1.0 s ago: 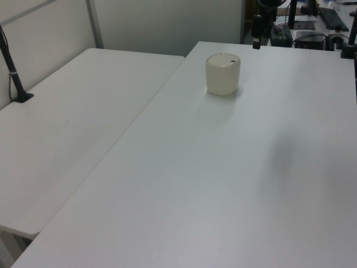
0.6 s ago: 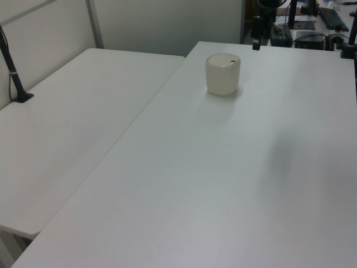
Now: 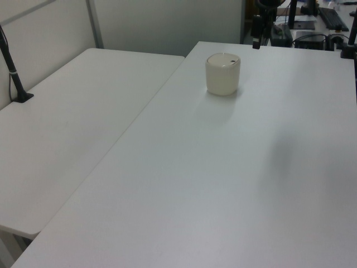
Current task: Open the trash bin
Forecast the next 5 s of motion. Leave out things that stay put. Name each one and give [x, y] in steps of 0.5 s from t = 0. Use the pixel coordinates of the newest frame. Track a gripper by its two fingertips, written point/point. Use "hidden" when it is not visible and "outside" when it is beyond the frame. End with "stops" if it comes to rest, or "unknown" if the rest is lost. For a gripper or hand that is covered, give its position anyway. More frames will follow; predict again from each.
gripper: [266, 38]/[256, 48] [258, 36]/[249, 45] [236, 38]/[233, 39] [229, 47]/[229, 47] [231, 57]/[231, 57] [231, 60]/[231, 60] [231, 60]/[231, 61] [233, 49]/[233, 49] [240, 27]/[240, 27] [251, 34]/[248, 34] [266, 43]/[251, 50]

